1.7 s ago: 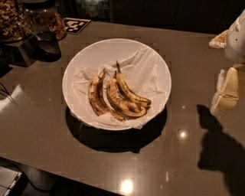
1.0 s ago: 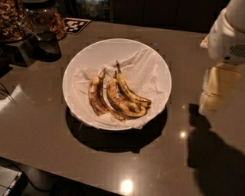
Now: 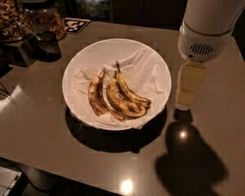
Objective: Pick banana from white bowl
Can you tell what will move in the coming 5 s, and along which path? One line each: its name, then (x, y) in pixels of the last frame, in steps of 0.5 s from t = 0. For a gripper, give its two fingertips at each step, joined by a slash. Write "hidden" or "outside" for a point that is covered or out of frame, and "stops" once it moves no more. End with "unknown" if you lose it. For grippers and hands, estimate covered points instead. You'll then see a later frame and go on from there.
robot gripper: (183, 108)/(184, 47) (165, 112)/(168, 55) (154, 109)/(159, 56) (149, 97)/(155, 53) (142, 84)/(154, 50) (137, 88)/(153, 45) (129, 88)/(154, 43) (125, 84)/(156, 46) (129, 82)/(152, 54) (131, 83)/(151, 60) (131, 85)/(148, 66)

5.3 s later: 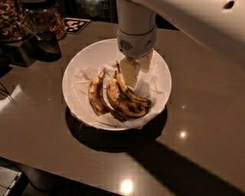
slender overripe yellow banana: (130, 91) (130, 91) (130, 91) (130, 91) (130, 91) (130, 91) (130, 91) (130, 91) (129, 91) (128, 88) (129, 85)
robot gripper: (131, 87)/(145, 71) (131, 90)/(143, 77) (133, 93)/(142, 83) (132, 97)/(140, 87) (131, 99)/(140, 89) (131, 100)/(139, 90) (131, 101)/(138, 92) (130, 100)/(138, 93) (130, 100)/(137, 93) (129, 97)/(134, 90) (131, 91)/(135, 85)

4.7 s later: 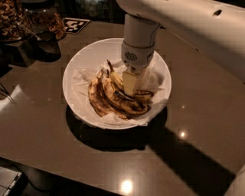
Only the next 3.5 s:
slender overripe yellow banana: (128, 87) (130, 83) (132, 81) (136, 78) (139, 74) (146, 72) (154, 69) (159, 68)
robot gripper: (129, 95)/(134, 88) (132, 90)/(136, 83) (136, 84)/(139, 78) (141, 78)/(142, 73) (146, 73)/(145, 68) (155, 72)/(153, 66) (165, 70)/(161, 63) (171, 69)/(167, 61)

